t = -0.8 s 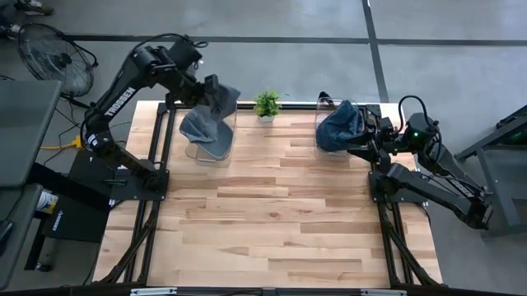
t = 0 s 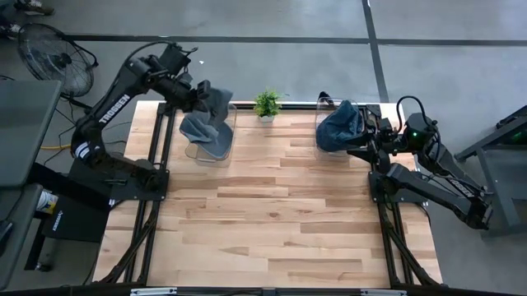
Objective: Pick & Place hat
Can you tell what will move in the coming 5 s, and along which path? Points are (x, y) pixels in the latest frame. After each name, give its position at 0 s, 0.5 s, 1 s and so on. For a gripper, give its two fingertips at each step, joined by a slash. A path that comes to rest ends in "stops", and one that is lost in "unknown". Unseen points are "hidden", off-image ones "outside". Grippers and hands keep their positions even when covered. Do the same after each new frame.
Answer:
robot's left gripper: (207, 111)/(207, 111) (211, 124)/(211, 124) (210, 129)/(210, 129) (204, 124)/(204, 124) (194, 121)/(199, 121) (188, 113)/(200, 118) (181, 103)/(194, 110) (194, 99)/(203, 108) (185, 116)/(189, 125) (180, 121)/(182, 130) (191, 122)/(191, 131)

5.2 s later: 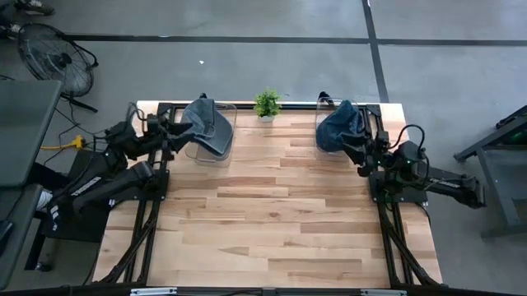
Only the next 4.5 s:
robot's left gripper: (194, 124)/(196, 133) (201, 129)/(204, 138) (200, 127)/(203, 136) (202, 130)/(205, 141) (208, 140)/(209, 153) (209, 146)/(210, 160) (211, 161)/(209, 175) stops
robot's right gripper: (341, 144)/(341, 136) (333, 147)/(335, 138) (333, 148)/(335, 139) (330, 150)/(332, 141) (329, 153)/(331, 144) (329, 158)/(329, 149) (329, 163)/(328, 153) stops

